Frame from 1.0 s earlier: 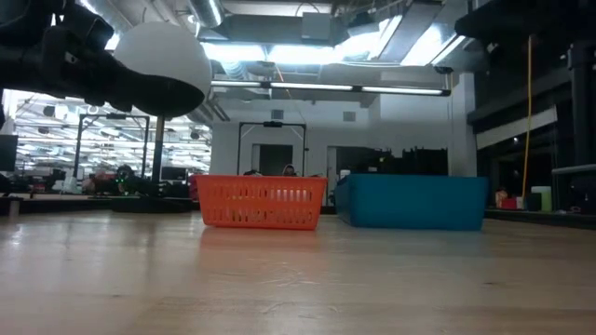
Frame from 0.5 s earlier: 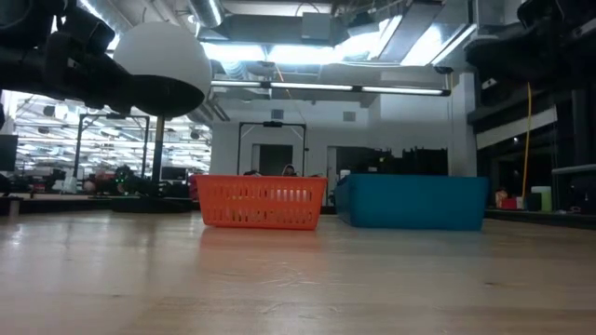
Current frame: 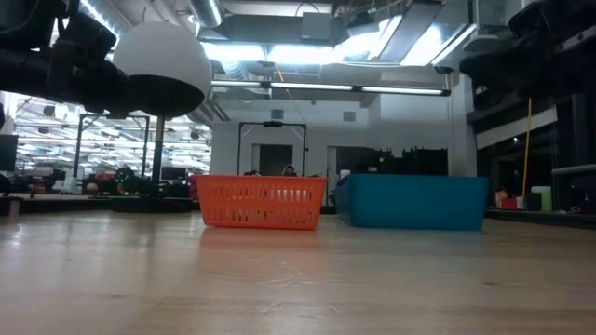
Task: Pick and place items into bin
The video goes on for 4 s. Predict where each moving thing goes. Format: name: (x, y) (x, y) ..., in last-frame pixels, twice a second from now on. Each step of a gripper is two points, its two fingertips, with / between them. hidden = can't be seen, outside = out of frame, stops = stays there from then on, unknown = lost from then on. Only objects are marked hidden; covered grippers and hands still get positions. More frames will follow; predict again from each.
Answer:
robot's right gripper: (463, 67)/(463, 67) (463, 72)/(463, 72) (464, 77)/(463, 77) (464, 76)/(464, 76) (502, 35)/(502, 35) (505, 51)/(505, 51) stops

